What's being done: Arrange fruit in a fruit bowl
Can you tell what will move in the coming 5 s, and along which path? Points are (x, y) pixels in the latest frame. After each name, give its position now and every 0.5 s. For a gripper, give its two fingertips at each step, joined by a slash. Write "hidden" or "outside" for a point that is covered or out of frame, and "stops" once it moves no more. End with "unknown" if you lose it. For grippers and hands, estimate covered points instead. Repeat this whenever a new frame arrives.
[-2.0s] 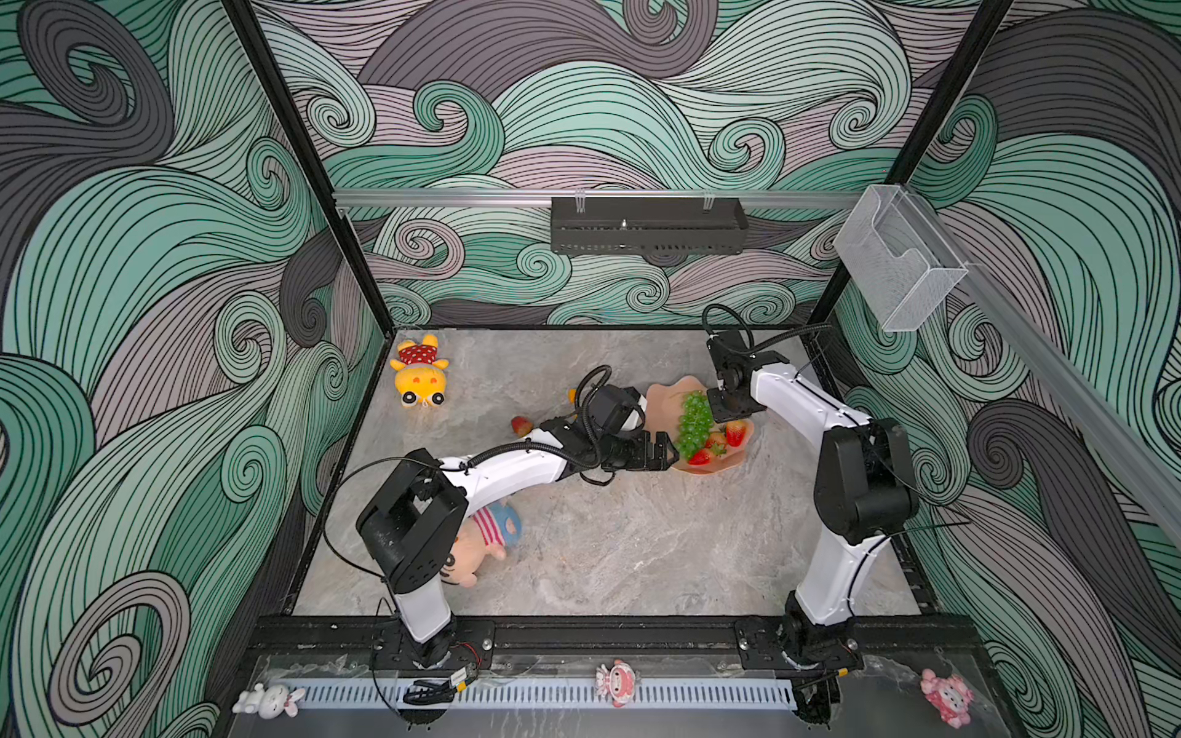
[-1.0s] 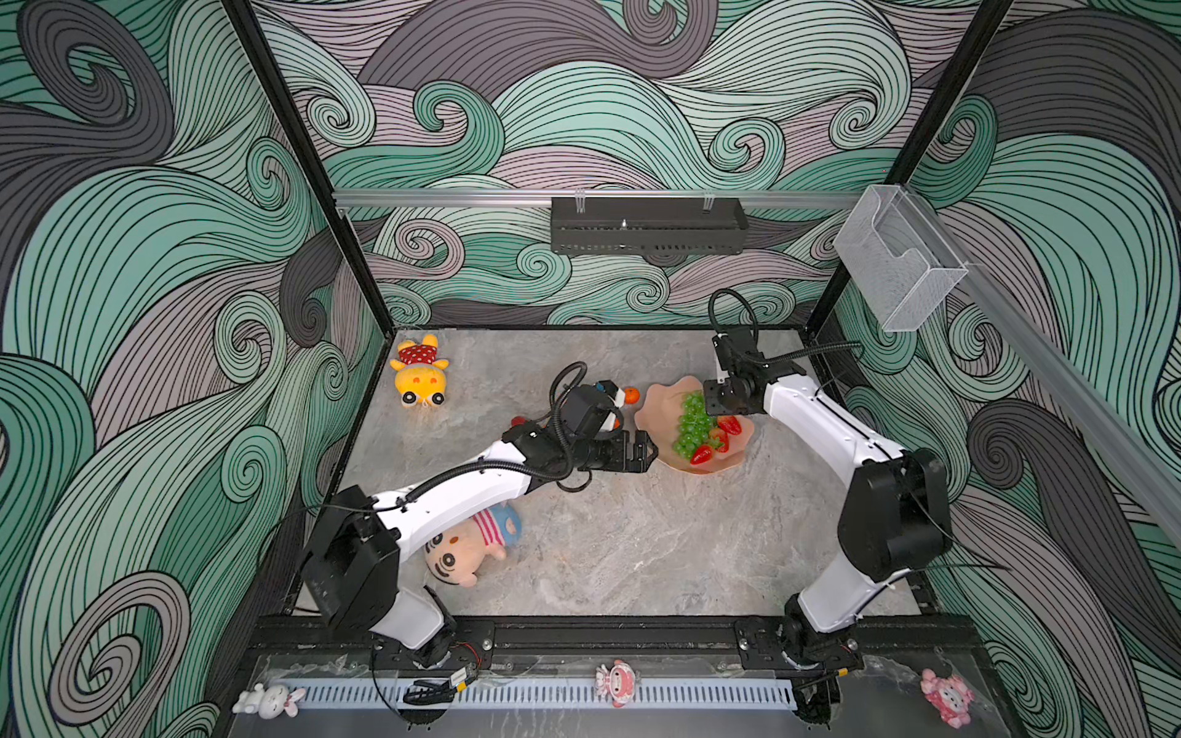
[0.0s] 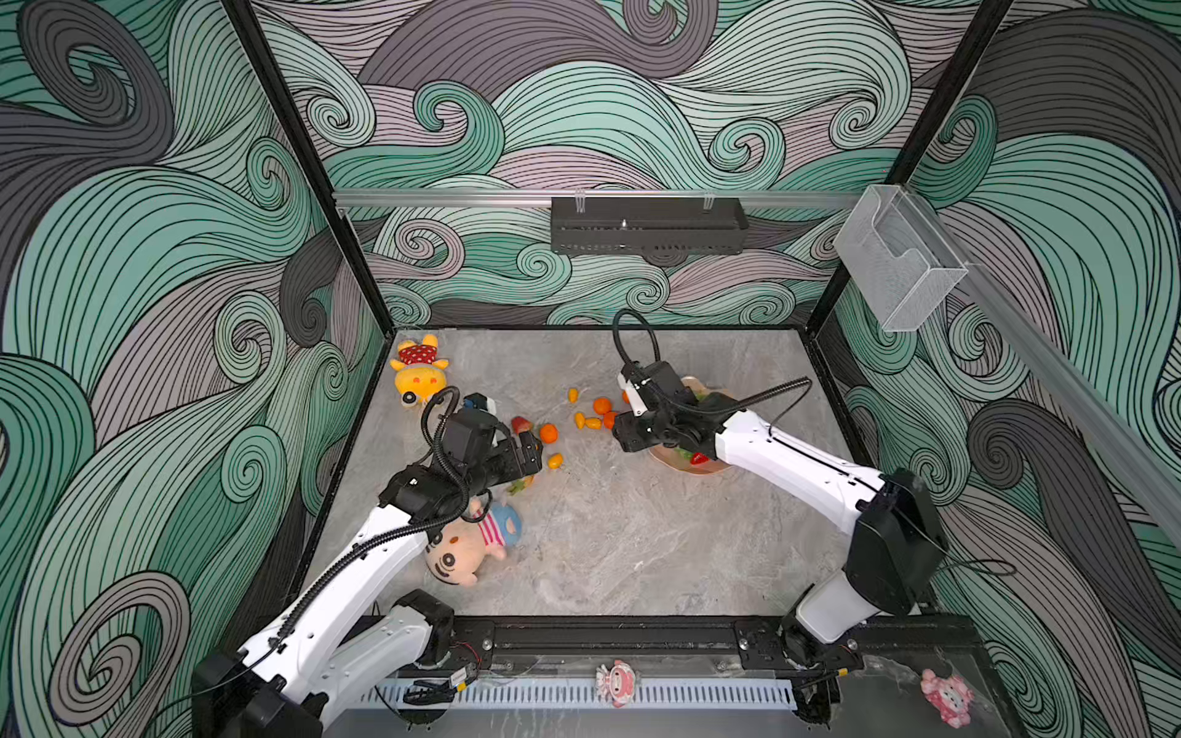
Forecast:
red strawberry: (522, 426) (522, 426) (522, 426) (522, 426) (522, 426) (522, 426) (522, 426) (520, 424) (526, 410) (562, 413) (650, 423)
robot's left gripper: (497, 457)/(541, 444) (473, 460)/(511, 436) (467, 460)/(499, 431) (469, 460)/(500, 431) (470, 460)/(500, 431) (470, 461)/(501, 431) (470, 461)/(501, 431) (471, 460)/(501, 431) (469, 464)/(500, 436) (490, 465)/(521, 440) (543, 459)/(577, 442)
robot's right gripper: (614, 432)/(635, 425) (551, 443)/(569, 433) (527, 439)/(540, 431) (522, 441)/(537, 432) (522, 444)/(540, 435) (523, 440)/(538, 433) (527, 436)/(535, 433) (531, 435)/(532, 434) (535, 421)/(535, 421) (575, 428)/(575, 428) (665, 443)/(665, 443)

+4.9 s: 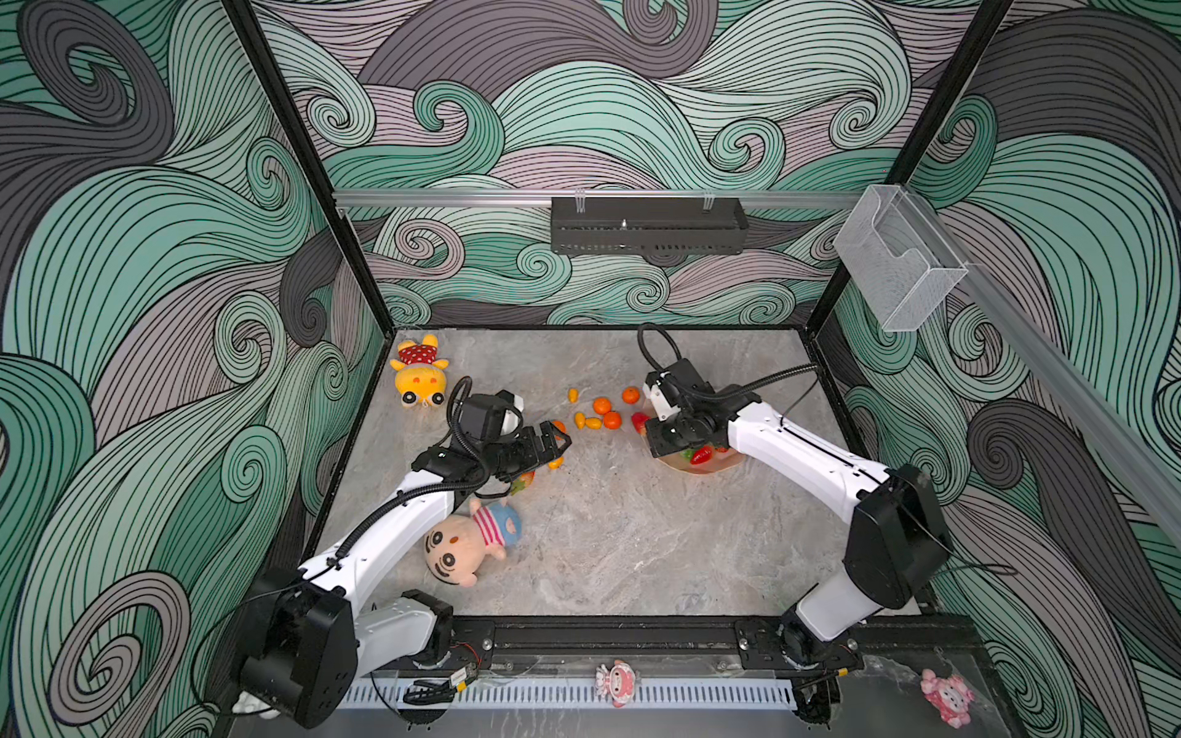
red strawberry: (642, 423) (703, 423) (709, 430) (713, 434) (714, 435) hidden hidden (714, 435) stops
robot's left gripper: (536, 458)/(571, 441) (592, 453)/(630, 443) (605, 457)/(645, 450) (602, 457)/(641, 450) (580, 459)/(622, 453) (537, 492)/(580, 485) (497, 482)/(538, 464) (469, 480)/(505, 452) (450, 475)/(481, 442) stops
robot's right gripper: (653, 441)/(653, 441) (711, 441)/(711, 441) (717, 448)/(718, 448) (711, 448)/(727, 450) (701, 436)/(726, 437) (646, 457)/(671, 451) (581, 469)/(602, 459) (532, 484)/(556, 476) (513, 486)/(549, 481) stops

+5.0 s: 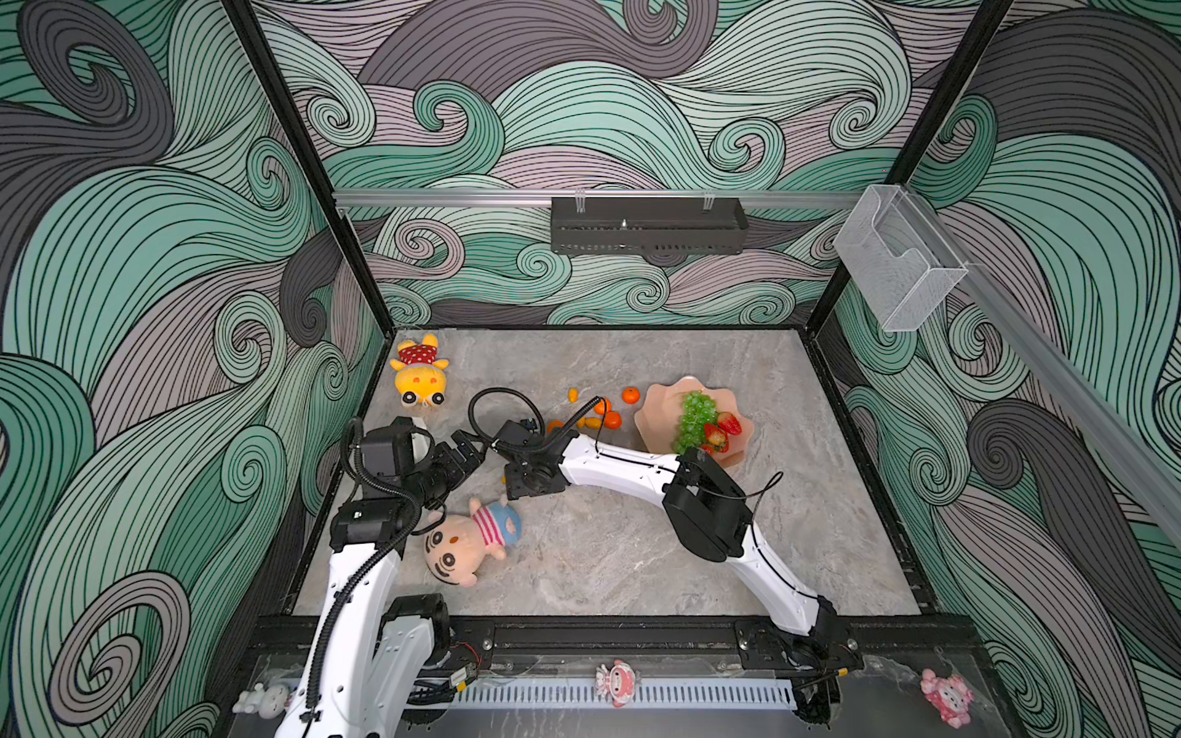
red strawberry: hidden hidden hidden hidden (539, 476) (567, 483) (631, 450) (693, 430) (725, 422) stops
robot's left gripper: (458, 473)/(488, 441) (460, 470)/(490, 439) (462, 471)/(491, 440) (463, 471)/(492, 441) (471, 478)/(501, 450) (488, 480)/(519, 456) (527, 481)/(562, 461) (568, 462)/(606, 449) (599, 452)/(638, 444) (613, 448)/(652, 442) (612, 450)/(652, 445)
robot's right gripper: (514, 486)/(544, 482) (525, 483)/(544, 481) (530, 486)/(539, 485) (533, 487)/(536, 486) (549, 496)/(549, 496) (576, 506)/(576, 505) (635, 475)/(635, 475) (696, 454)/(696, 454) (722, 442)/(722, 442) (724, 426)/(724, 426) (720, 430)/(726, 431)

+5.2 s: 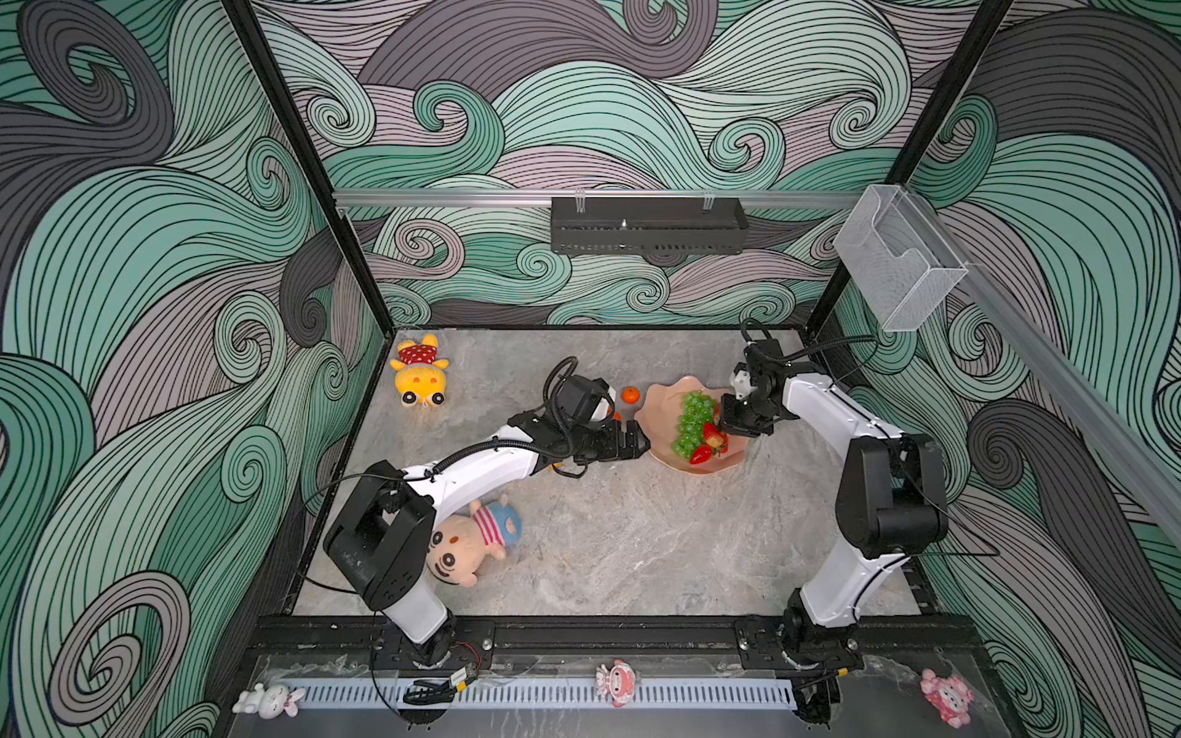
robot's left gripper: (611, 451)/(650, 446) (601, 445)/(642, 441) (554, 462)/(598, 459) (507, 467)/(552, 457) (484, 477)/(523, 456) (475, 468)/(509, 441) (473, 466)/(506, 439) (473, 466)/(506, 439) (475, 465)/(508, 439) (479, 464)/(511, 439) (485, 464)/(516, 440)
robot's right gripper: (718, 428)/(728, 431) (724, 422)/(740, 426) (680, 434)/(697, 433) (606, 447)/(624, 442) (575, 439)/(593, 434) (549, 431)/(571, 425) (543, 435)/(564, 428) (545, 439)/(566, 430) (546, 438)/(562, 432) (552, 440)/(567, 435) (558, 433)/(572, 428)

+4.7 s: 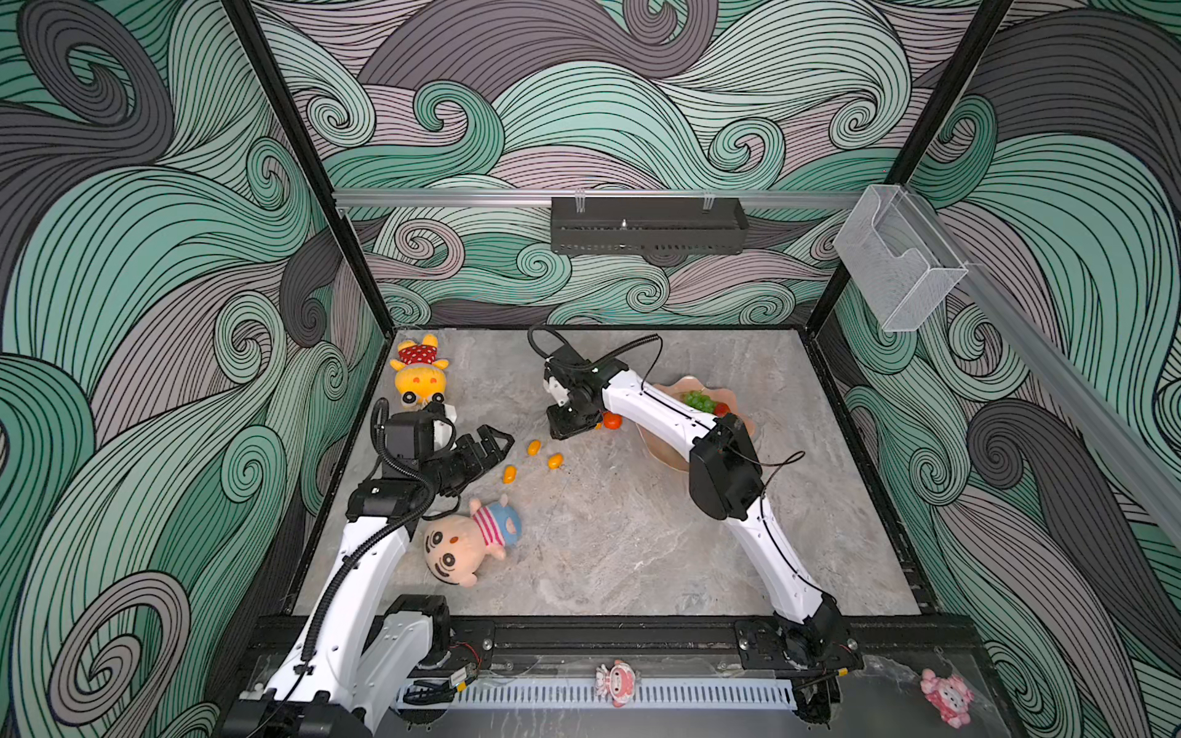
robot's left gripper: (481, 464)/(513, 439) (493, 466)/(524, 442) (530, 471)/(564, 454) (563, 469)/(601, 461) (591, 461)/(630, 455) (597, 452)/(637, 445) (596, 452)/(635, 446) (573, 437)/(614, 428) (535, 432)/(572, 416) (512, 430)/(545, 408) (502, 430)/(531, 405)
robot's right gripper: (554, 435)/(568, 430) (564, 436)/(578, 431) (609, 436)/(624, 432) (650, 431)/(665, 430) (655, 418)/(670, 418) (659, 416)/(674, 415) (658, 418)/(678, 416) (650, 403)/(670, 400) (603, 394)/(622, 388) (596, 398)/(616, 392) (591, 409)/(614, 402)

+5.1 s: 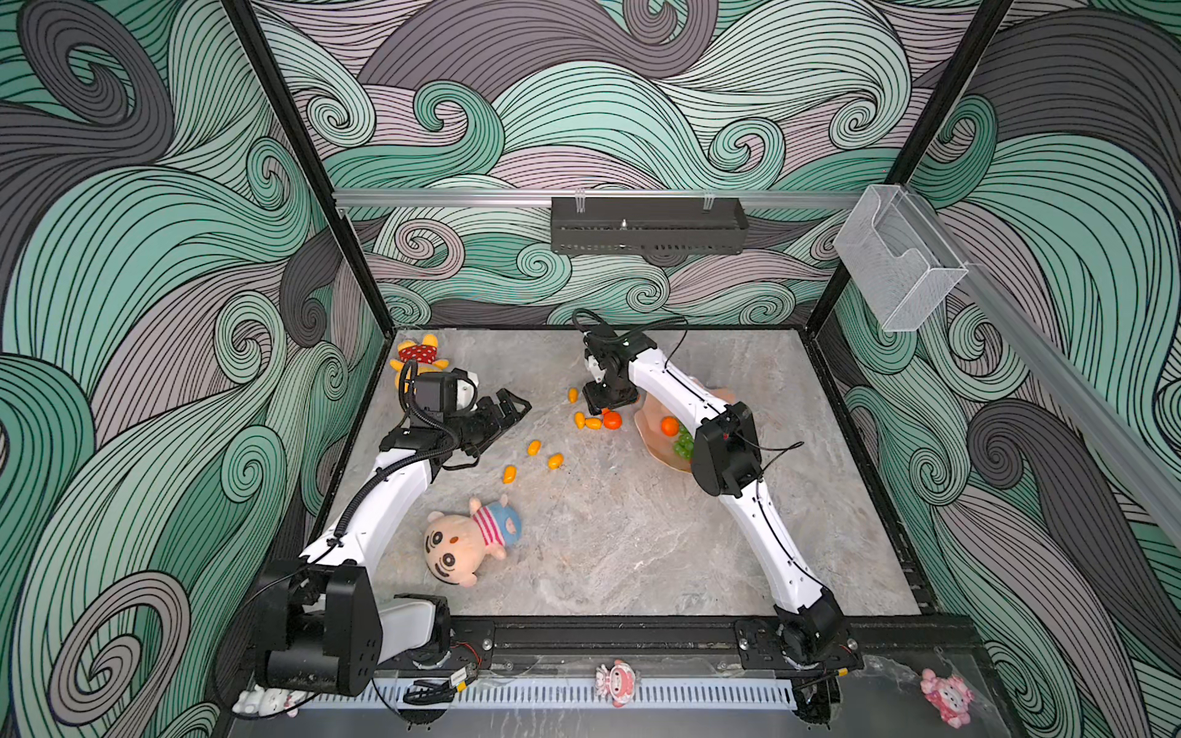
robot's left gripper: (501, 431)/(530, 406) (500, 433)/(529, 407) (500, 433)/(529, 407) (501, 432)/(529, 407) (508, 430)/(536, 407) (546, 426)/(577, 407) (588, 419)/(622, 404) (608, 424)/(645, 415) (606, 423)/(644, 415) (581, 427)/(621, 419) (526, 448)/(570, 438)
robot's right gripper: (592, 411)/(614, 404) (590, 410)/(612, 403) (594, 414)/(611, 408) (595, 413)/(610, 409) (597, 398)/(611, 393) (619, 407)/(634, 403) (655, 408)/(670, 406) (660, 407)/(677, 405) (661, 407)/(682, 405) (663, 403)/(682, 402) (639, 399)/(659, 395)

